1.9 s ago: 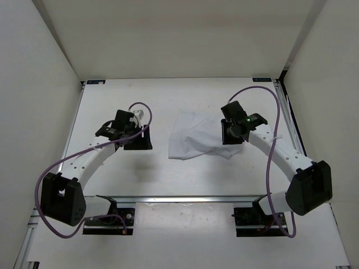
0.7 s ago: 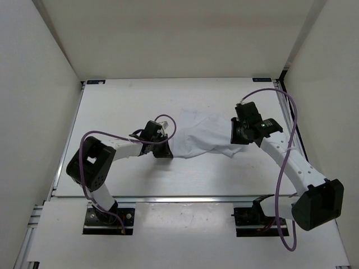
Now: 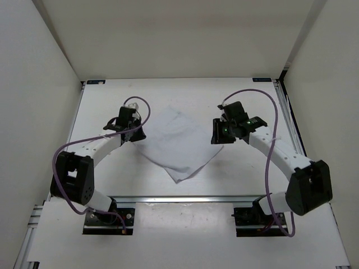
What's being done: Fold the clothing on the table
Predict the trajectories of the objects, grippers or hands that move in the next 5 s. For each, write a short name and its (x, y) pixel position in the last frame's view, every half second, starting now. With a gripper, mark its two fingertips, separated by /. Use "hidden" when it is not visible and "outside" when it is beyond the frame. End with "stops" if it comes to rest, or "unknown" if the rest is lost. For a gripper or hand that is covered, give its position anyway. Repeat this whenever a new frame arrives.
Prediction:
white garment: (179, 145) (179, 145) (184, 156) (191, 162) (192, 163) (192, 163) (194, 163) (195, 164) (191, 142) (187, 119) (192, 133)
robot's left gripper: (143, 136)/(144, 136) (143, 147)/(143, 147) (140, 149)/(140, 149) (140, 148)/(148, 146) (147, 139)/(155, 137) (151, 136)/(157, 134) (163, 136)/(163, 136) (165, 137)/(165, 137) (161, 101)/(161, 101) (158, 98)/(158, 98) (159, 93)/(159, 93)
robot's right gripper: (212, 142)/(218, 142) (200, 128)/(200, 128) (209, 158)/(209, 158) (222, 154)/(230, 155) (224, 136)/(230, 137) (217, 128)/(222, 130) (214, 129)/(221, 131) (209, 131)/(209, 131) (217, 92)/(217, 92) (222, 91)/(222, 91) (231, 96)/(231, 96)

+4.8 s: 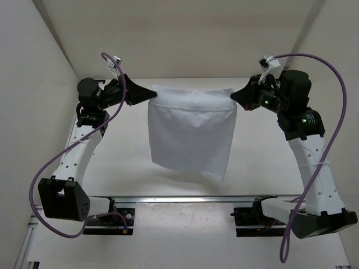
white garment: (192, 132) (193, 135) (195, 137) (195, 145) (195, 154) (194, 157) (194, 157) (194, 157) (194, 157) (195, 150) (196, 144)
robot's left gripper: (156, 93)/(156, 93) (168, 115)/(168, 115) (171, 106)/(171, 106) (166, 124)/(166, 124) (168, 149)/(168, 149) (162, 155)/(166, 152) (161, 151)/(165, 148) (164, 144)/(169, 142) (165, 149)/(169, 147) (170, 138)/(170, 138) (170, 112)/(170, 112)
robot's right gripper: (231, 94)/(231, 94) (222, 117)/(222, 117) (222, 107)/(222, 107) (226, 120)/(226, 120) (226, 147)/(226, 147) (223, 157)/(228, 159) (223, 150)/(229, 152) (224, 143)/(230, 145) (223, 152)/(227, 153) (223, 140)/(223, 140) (226, 113)/(226, 113)

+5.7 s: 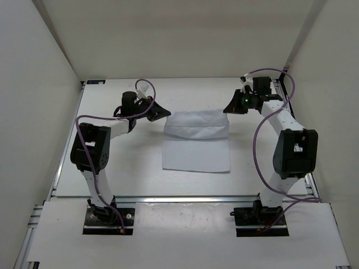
white garment: (197, 141) (196, 152) (196, 156) (196, 156) (196, 156) (196, 156) (196, 156) (197, 156) (197, 155) (206, 153) (206, 153)
robot's left gripper: (170, 113)/(170, 113) (166, 140)/(166, 140) (163, 159)/(166, 156) (172, 143)/(174, 140) (169, 138)/(172, 136) (166, 122)/(168, 119) (166, 148)/(170, 147) (158, 155)/(163, 155) (162, 154)/(167, 154) (175, 156)/(180, 157) (181, 159)/(187, 160)
robot's right gripper: (225, 111)/(225, 111) (225, 136)/(225, 136) (228, 151)/(231, 152) (214, 144)/(214, 145) (215, 144)/(216, 145) (218, 127)/(223, 129) (227, 153)/(234, 156) (227, 161)/(235, 164) (224, 157)/(224, 157) (236, 156)/(236, 156) (213, 137)/(213, 137)

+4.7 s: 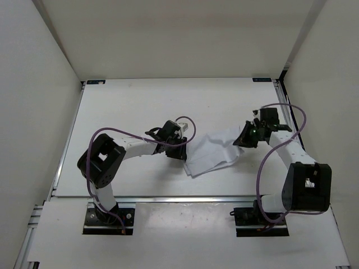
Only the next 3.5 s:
white garment: (213, 152) (200, 154) (196, 156) (195, 157) (193, 161) (192, 162) (190, 162) (187, 161)
robot's left gripper: (181, 158)/(186, 159) (181, 158)/(186, 159) (169, 153)/(175, 153) (173, 134)/(176, 134) (186, 133)/(187, 133) (175, 157)/(176, 157) (167, 146)/(175, 145) (137, 162)/(148, 160)
robot's right gripper: (234, 144)/(234, 144) (200, 148)/(200, 148) (190, 155)/(193, 156) (192, 148)/(192, 148) (182, 167)/(182, 167) (202, 147)/(202, 147) (212, 152)/(212, 152) (226, 151)/(229, 153)

